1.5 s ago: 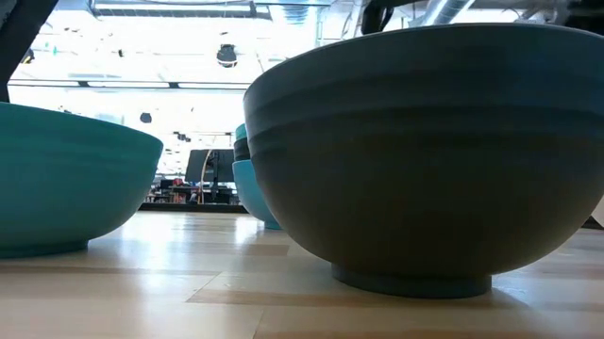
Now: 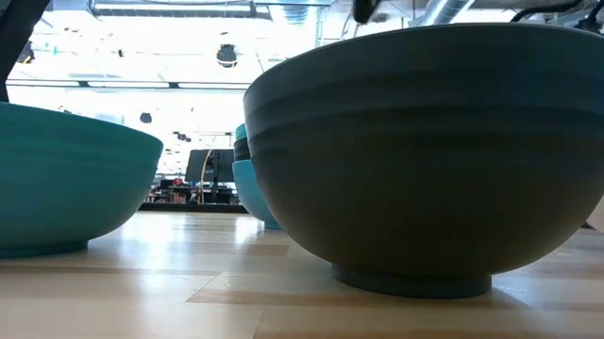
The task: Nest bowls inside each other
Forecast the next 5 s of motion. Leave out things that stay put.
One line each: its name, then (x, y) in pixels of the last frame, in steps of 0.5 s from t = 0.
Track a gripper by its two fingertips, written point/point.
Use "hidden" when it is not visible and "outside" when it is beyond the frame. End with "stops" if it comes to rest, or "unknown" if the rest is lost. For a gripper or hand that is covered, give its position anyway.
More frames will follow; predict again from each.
off-white bowl: (602, 193) (537, 134) (472, 75) (394, 42) (330, 55) (313, 82) (305, 108) (297, 123) (289, 139) (284, 148) (279, 142)
black bowl: (291, 173) (291, 173) (291, 173) (291, 173) (291, 173) (291, 173) (290, 174) (288, 174) (285, 175) (284, 175) (278, 174)
mint green bowl: (292, 158) (292, 158) (292, 158) (292, 158) (292, 158) (292, 158) (291, 158) (288, 158) (286, 158) (284, 157) (279, 153)
robot's left gripper: outside outside outside (288, 5)/outside (253, 16)/(250, 5) (223, 22)/(219, 13) (210, 29)/(205, 20) (186, 9)/outside (181, 18)/(171, 9) stops
robot's right gripper: outside (509, 87)/(509, 87) (471, 61)/(471, 61) (403, 62)/(403, 62) (339, 71)/(339, 71) (337, 84)/(337, 84) (310, 103)/(310, 103) (307, 115)/(307, 115) (311, 135)/(311, 135) (301, 128)/(305, 132) (294, 121)/(299, 128)

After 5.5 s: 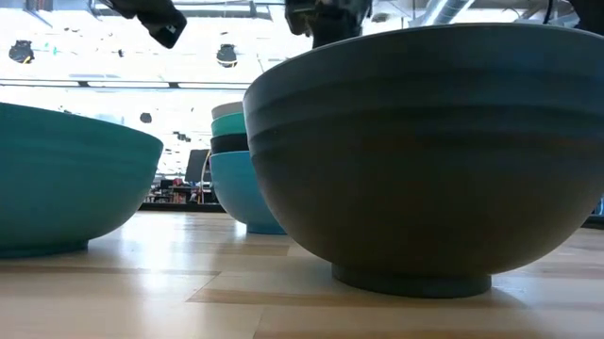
black ribbed bowl: (429, 158) (429, 158) (429, 158) (429, 158) (429, 158) (429, 158) (427, 154) (421, 127) (382, 94) (335, 62) (294, 44)
robot's left gripper: (180, 16)/(170, 6) outside outside outside outside outside outside outside outside outside outside
robot's right gripper: (309, 82)/(312, 90) (347, 48)/(344, 62) (389, 61)/(383, 80) (382, 112)/(381, 126) (367, 128)/(367, 140) (367, 127)/(368, 139) (369, 139)/(369, 152) (382, 189)/(381, 195) (373, 148)/(373, 149) (353, 35)/(354, 36) (331, 79)/(332, 80)

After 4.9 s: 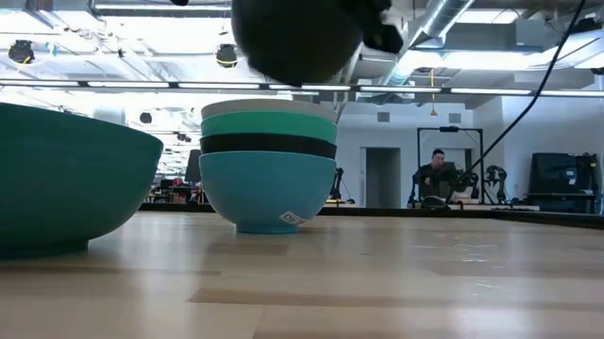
off-white bowl: (269, 142) (277, 139) (275, 135) (259, 124) stops
black ribbed bowl: (298, 36) (279, 72) (275, 83) (260, 101) stops
dark teal bowl: (38, 179) (38, 179) (38, 179) (38, 179) (38, 179) (38, 179) (38, 179) (38, 179) (38, 179) (35, 163) (29, 136)
light blue bowl: (268, 191) (276, 191) (273, 191) (255, 189) stops
black bowl: (268, 174) (276, 173) (273, 172) (256, 165) stops
mint green bowl: (269, 153) (277, 152) (274, 150) (257, 142) stops
robot's left gripper: outside outside outside outside outside (113, 11)/outside (116, 43)/(102, 26) (87, 67)/(67, 51) (87, 120)/(75, 107) (75, 165)/(63, 157) (75, 162)/(74, 161)
robot's right gripper: (326, 60)/(327, 61) (316, 94)/(317, 95) (312, 102)/(313, 102) (293, 119)/(299, 124) (282, 53)/(287, 60) (285, 16)/(289, 25) outside outside outside outside outside

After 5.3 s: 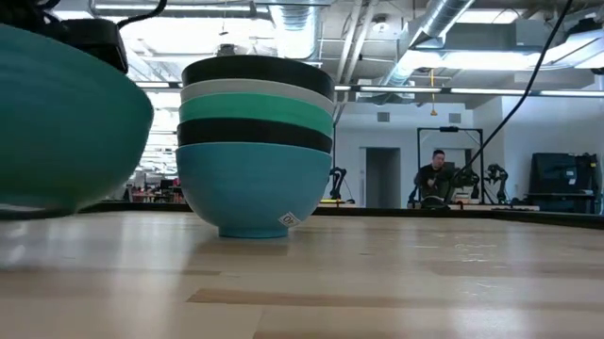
off-white bowl: (258, 128) (258, 128) (258, 128) (258, 128) (258, 127) (258, 127) (258, 126) (255, 123) (252, 121) stops
black ribbed bowl: (259, 105) (259, 105) (259, 105) (259, 105) (259, 104) (259, 103) (259, 101) (256, 99) (253, 97) (255, 91) (255, 91)
dark teal bowl: (26, 121) (91, 82) (156, 44) (221, 6) (240, 21) (259, 37) (272, 52) (262, 66) (254, 77) stops
robot's left gripper: (82, 153)/(82, 153) (109, 21)/(109, 21) (178, 13)/(178, 13) (231, 18)/(231, 18) (243, 17)/(243, 17) (278, 65)/(278, 65) (267, 82)/(267, 82) (259, 92)/(259, 89) (265, 93)/(265, 85) (285, 49)/(285, 39) outside

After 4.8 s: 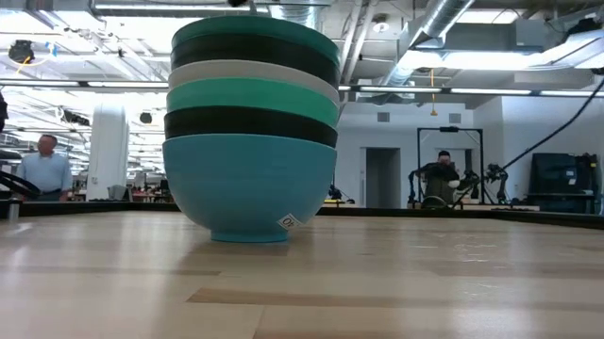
robot's left gripper: (276, 1)/outside outside outside (153, 38)/(149, 29) (150, 77)/(146, 69) (159, 81)/(155, 74) (157, 91)/(154, 84) (158, 105)/(155, 98) (158, 117)/(155, 110) (118, 89)/(103, 84) (143, 106)/(133, 104)
robot's right gripper: outside outside outside outside/(455, 1) (463, 34)/(459, 42) (468, 64)/(463, 72) (466, 70)/(462, 77) (467, 87)/(463, 94) (470, 104)/(466, 112) (478, 95)/(471, 100) (476, 116)/(471, 119)

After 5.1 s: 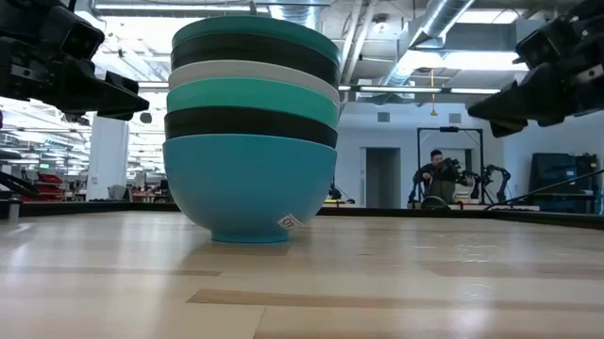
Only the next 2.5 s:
robot's left gripper: (145, 107)/(136, 105) (156, 81)/(149, 78) (150, 105)/(141, 103) (148, 111)/(140, 108) stops
robot's right gripper: (475, 110)/(469, 114) (460, 79)/(456, 82) stops

